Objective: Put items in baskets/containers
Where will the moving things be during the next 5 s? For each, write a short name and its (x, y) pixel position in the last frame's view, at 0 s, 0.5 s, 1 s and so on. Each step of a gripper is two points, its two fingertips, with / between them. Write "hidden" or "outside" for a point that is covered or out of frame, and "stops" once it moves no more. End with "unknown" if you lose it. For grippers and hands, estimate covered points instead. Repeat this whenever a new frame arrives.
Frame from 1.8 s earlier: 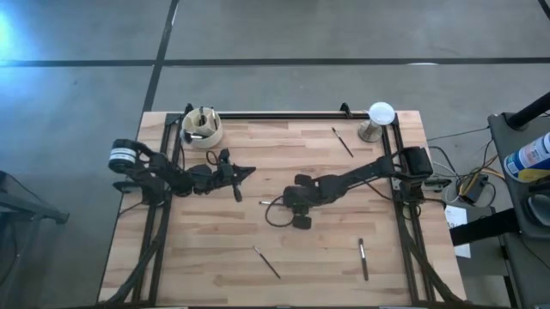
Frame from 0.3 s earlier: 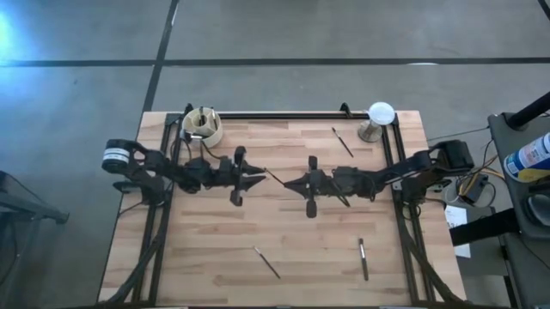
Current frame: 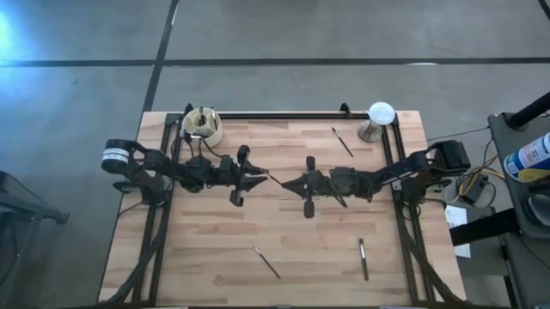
slim black makeup brush: (278, 180) (278, 180) (263, 152) hidden hidden hidden hidden hidden (211, 115) stops
robot's left gripper: (267, 171)/(266, 177) (268, 169)/(268, 171) (263, 149)/(263, 149) (237, 118)/(237, 118) (213, 100)/(214, 100) (204, 102)/(205, 102) (207, 106)/(210, 106) (208, 105)/(211, 105) (235, 143)/(235, 143) (245, 158)/(245, 158) (252, 165)/(252, 165)
robot's right gripper: (282, 185)/(282, 185) (282, 186)/(282, 186) (284, 185)/(285, 179) (285, 183)/(286, 180) (286, 183)/(286, 181) (286, 183)/(286, 181) (286, 183)/(286, 181) (287, 184)/(287, 182) (322, 192)/(322, 192) (350, 220)/(350, 220) (365, 244)/(366, 243)

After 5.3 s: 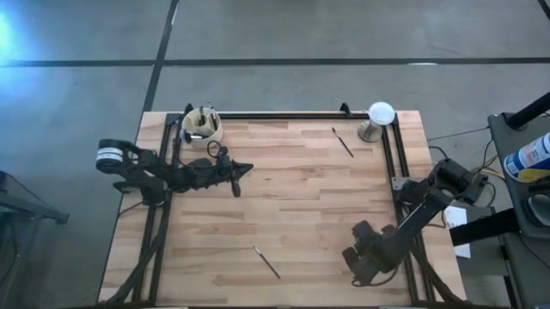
thick black and silver makeup brush: hidden hidden hidden hidden (300, 207) (296, 203) (289, 196) (286, 192) (285, 191) (247, 145) (219, 115)
robot's left gripper: (254, 166)/(254, 166) (253, 166)/(253, 166) (253, 166)/(253, 166) (253, 166)/(253, 166) (257, 172)/(258, 178) (269, 183)/(269, 190) (275, 193)/(274, 199) (277, 191)/(276, 198) (280, 189)/(280, 191) (255, 143)/(256, 145) (218, 107)/(220, 107)
robot's right gripper: (363, 246)/(368, 244) (361, 249)/(366, 246) (355, 252)/(362, 248) (349, 247)/(349, 247) (311, 220)/(311, 219) (284, 196)/(284, 196) (277, 195)/(277, 194) (275, 193)/(275, 192) (275, 192)/(275, 191) (278, 187)/(280, 179) (279, 185)/(280, 183)

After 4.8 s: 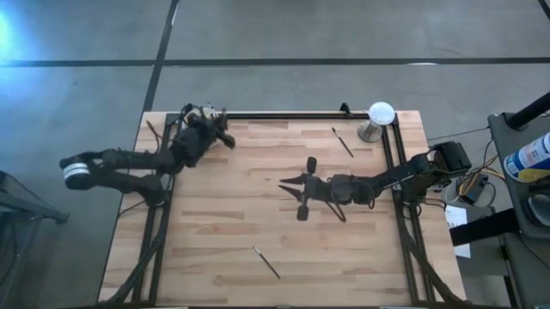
thick black and silver makeup brush: (223, 118) (213, 112) (213, 114) stops
thin makeup brush with silver ferrule: (266, 262) (266, 262) (266, 262) (266, 262) (266, 262) (266, 262) (266, 262) (267, 262) (271, 264) (272, 262) (277, 245)
robot's left gripper: (228, 116)/(229, 116) (216, 107)/(217, 107) (214, 110)/(218, 110) (208, 109)/(215, 111) (234, 140)/(234, 140) (253, 174)/(253, 174) (256, 232)/(255, 236) (255, 243)/(253, 248) (261, 249)/(258, 254) (258, 249)/(257, 251) (259, 243)/(259, 243)
robot's right gripper: (279, 186)/(280, 182) (280, 186)/(280, 184) (280, 186)/(281, 184) (281, 187)/(281, 185) (298, 173)/(299, 173) (308, 174)/(308, 174) (308, 174)/(308, 174) (308, 174)/(308, 174) (308, 174)/(308, 174) (308, 175)/(308, 175) (303, 185)/(303, 185)

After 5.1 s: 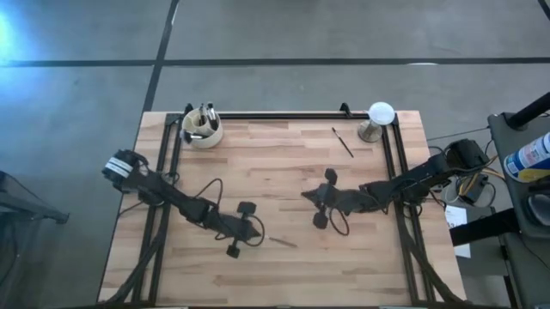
thin makeup brush with silver ferrule: (278, 241) (284, 229) (284, 227) (286, 224) (290, 218) (285, 215) (282, 215) (282, 216) (282, 216) (265, 191) (243, 142)
robot's left gripper: (260, 238)/(260, 238) (269, 227)/(269, 227) (270, 225)/(270, 225) (271, 222)/(271, 222) (265, 213)/(265, 213) (264, 208)/(263, 215) (270, 206)/(268, 214) (274, 210)/(272, 218) (276, 214)/(275, 214) (268, 187)/(268, 187) (244, 141)/(244, 141)
robot's right gripper: (302, 192)/(302, 192) (293, 224)/(294, 218) (292, 232)/(293, 225) (294, 227)/(294, 226) (293, 221)/(293, 221) (284, 217)/(284, 217) (280, 216)/(280, 216) (279, 216)/(279, 216) (279, 215)/(279, 215) (280, 209)/(281, 203) (281, 209)/(282, 206)

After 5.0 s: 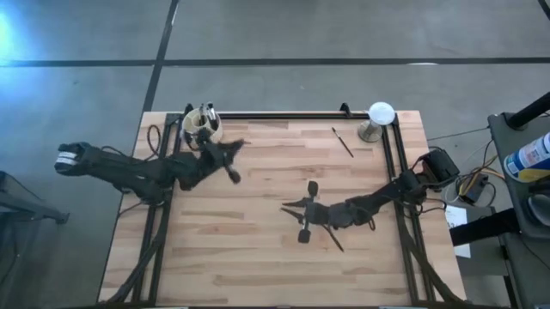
thin makeup brush with silver ferrule: (243, 142) (205, 118) hidden hidden hidden hidden hidden hidden (198, 116) stops
robot's left gripper: (244, 141)/(244, 141) (213, 115)/(213, 115) (200, 107)/(200, 107) (195, 104)/(195, 104) (193, 108)/(193, 108) (188, 108)/(194, 109) (219, 128)/(220, 128) (233, 154)/(233, 154) (240, 163)/(240, 163) (247, 164)/(247, 164) (250, 162)/(250, 162)
robot's right gripper: (281, 209)/(282, 206) (282, 208)/(282, 207) (282, 207)/(282, 207) (282, 208)/(282, 207) (282, 208)/(282, 207) (282, 208)/(282, 208) (295, 193)/(295, 193) (316, 160)/(316, 160) (333, 147)/(338, 145) (341, 148)/(345, 146) (338, 155)/(339, 155)

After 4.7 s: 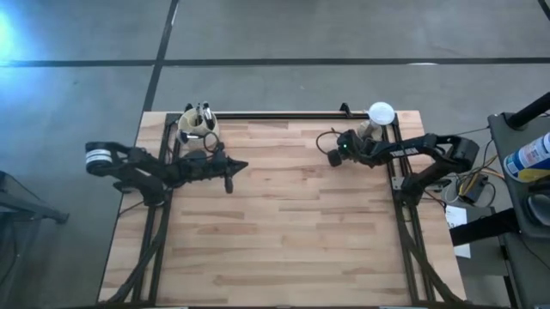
thin black makeup brush: hidden hidden (304, 172) (294, 179) (284, 187) (264, 170) (243, 138) hidden hidden hidden hidden
robot's left gripper: (248, 164)/(248, 164) (252, 161)/(253, 163) (266, 171)/(266, 178) (276, 178)/(275, 186) (275, 185)/(274, 189) (271, 172)/(271, 172) (225, 119)/(225, 119) (210, 102)/(210, 102) (211, 106)/(212, 107) (208, 109)/(209, 109) (205, 104)/(208, 105)
robot's right gripper: (340, 150)/(343, 149) (335, 162)/(335, 162) (307, 179)/(307, 178) (289, 193)/(289, 192) (283, 196)/(283, 196) (285, 192)/(286, 188) (291, 188)/(293, 184) stops

